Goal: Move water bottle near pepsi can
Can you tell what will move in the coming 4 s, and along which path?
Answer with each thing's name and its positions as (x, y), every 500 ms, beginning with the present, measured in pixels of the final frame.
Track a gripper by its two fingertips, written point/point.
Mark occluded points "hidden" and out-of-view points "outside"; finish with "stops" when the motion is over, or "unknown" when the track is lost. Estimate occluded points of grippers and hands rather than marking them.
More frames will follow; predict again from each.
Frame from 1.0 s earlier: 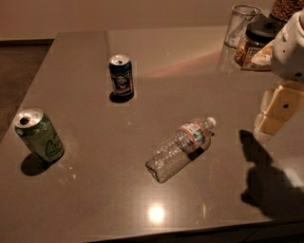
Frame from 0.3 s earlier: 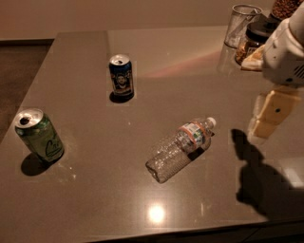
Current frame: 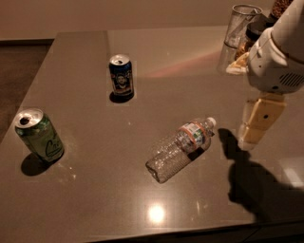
clear plastic water bottle: (181, 143) (181, 143) (181, 143) (180, 141) (178, 134) (169, 114) (159, 97) (153, 93) (150, 89)
robot gripper: (228, 71)/(245, 147) (201, 85)/(229, 159) (181, 102)/(218, 169) (181, 114)/(209, 159) (184, 117)/(199, 142) (177, 100)/(188, 120) (168, 87)/(176, 103) (161, 83)/(168, 99) (158, 80)/(164, 95)

